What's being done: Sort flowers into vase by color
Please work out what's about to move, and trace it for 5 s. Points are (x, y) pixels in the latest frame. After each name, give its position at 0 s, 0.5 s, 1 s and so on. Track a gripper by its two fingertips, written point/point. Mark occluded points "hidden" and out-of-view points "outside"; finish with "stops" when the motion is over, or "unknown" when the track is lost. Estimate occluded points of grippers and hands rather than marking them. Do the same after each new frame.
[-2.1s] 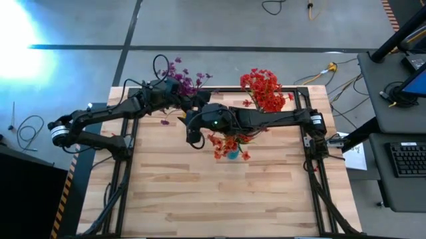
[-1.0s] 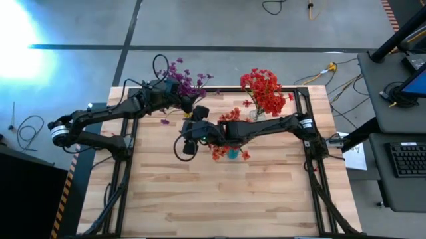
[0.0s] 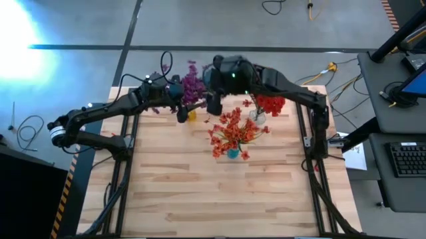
purple flower bunch: (177, 89) (177, 89) (176, 90) (176, 90) (175, 91) (173, 92) (169, 92) (166, 91) (163, 90) (161, 90) (159, 96)
robot's left gripper: (197, 91)/(201, 105) (197, 91)/(201, 104) (197, 91)/(201, 104) (197, 91)/(201, 104) (197, 91)/(201, 103) (195, 88)/(199, 102) (190, 85)/(194, 99) (183, 85)/(187, 99) (177, 76)/(182, 91) (182, 82)/(183, 98) (188, 90)/(187, 107)
robot's right gripper: (197, 98)/(199, 86) (190, 94)/(191, 82) (185, 99)/(187, 89) (184, 100)/(186, 91) (185, 95)/(186, 92) (186, 94)/(186, 94) (187, 93)/(187, 93) (187, 95)/(187, 91) (184, 101)/(185, 91) (179, 109)/(180, 94) (178, 116)/(179, 101)

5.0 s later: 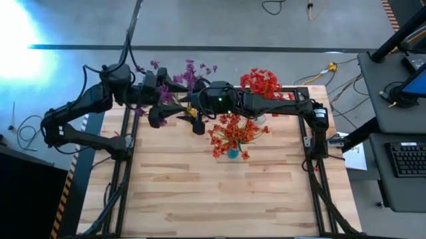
purple flower bunch: (159, 96) (160, 97) (158, 103) (158, 119) (160, 137) (160, 129) (160, 119) (161, 116) (166, 108) (158, 101) (150, 94)
robot's left gripper: (188, 90)/(187, 107) (188, 90)/(186, 108) (169, 82)/(168, 101) (150, 77)/(150, 97) (156, 99)/(152, 119) (164, 120)/(155, 138) (172, 121)/(162, 140) (187, 111)/(179, 130) (195, 105)/(189, 122) (190, 112)/(190, 113) (175, 106)/(175, 106)
robot's right gripper: (178, 116)/(179, 101) (178, 110)/(178, 108) (178, 115)/(178, 115) (185, 133)/(185, 133) (185, 146)/(185, 146) (180, 137)/(179, 137) (179, 125)/(179, 125) (179, 125)/(179, 125) (179, 124)/(179, 124) (180, 123)/(180, 118) (189, 115)/(191, 101)

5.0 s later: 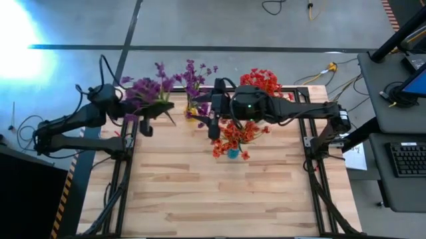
purple flower bunch: (150, 94) (157, 91) (164, 87) (170, 85) (177, 85) (182, 88) (185, 91) stops
robot's left gripper: (175, 106)/(175, 106) (183, 105)/(183, 105) (184, 94)/(184, 94) (189, 88)/(189, 88) (190, 90)/(190, 90) (193, 93)/(193, 93) (195, 96)/(195, 96) (194, 97)/(195, 97) (194, 95)/(195, 100) (193, 93)/(196, 102) (191, 91)/(196, 101)
robot's right gripper: (189, 115)/(191, 101) (198, 117)/(200, 104) (207, 116)/(208, 102) (207, 116)/(208, 102) (207, 116)/(208, 101) (207, 116)/(208, 101) (207, 116)/(208, 101) (206, 117)/(208, 101) (206, 117)/(208, 101) stops

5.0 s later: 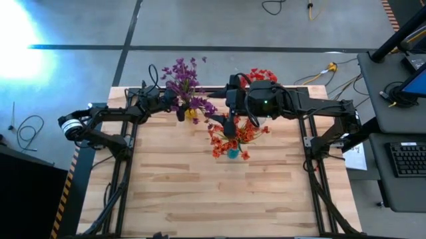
purple flower bunch: (184, 92) (184, 92) (182, 93) (181, 94) (180, 96) (179, 97) (178, 98) (176, 99) stops
robot's left gripper: (191, 91)/(196, 101) (191, 91)/(196, 101) (189, 91)/(194, 102) (186, 91)/(192, 102) (184, 90)/(190, 103) (183, 90)/(189, 103) (182, 90)/(189, 103) (178, 92)/(185, 105) (179, 93)/(185, 106) (180, 95)/(185, 107) (180, 98)/(185, 110)

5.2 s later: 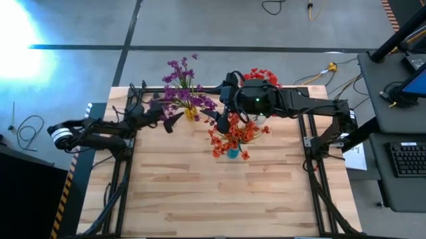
robot's left gripper: (179, 100)/(184, 112) (177, 107)/(182, 118) (175, 117)/(178, 127) (173, 141)/(170, 151) (166, 151)/(160, 162) (164, 153)/(158, 166) (166, 148)/(162, 161) (168, 150)/(163, 162) stops
robot's right gripper: (201, 110)/(205, 93) (201, 110)/(205, 93) (202, 112)/(206, 95) (217, 116)/(219, 98) (249, 142)/(246, 122) (257, 154)/(254, 137) (268, 151)/(266, 134) (279, 149)/(279, 133) (266, 155)/(265, 142) (265, 156)/(264, 143) (272, 162)/(268, 149)

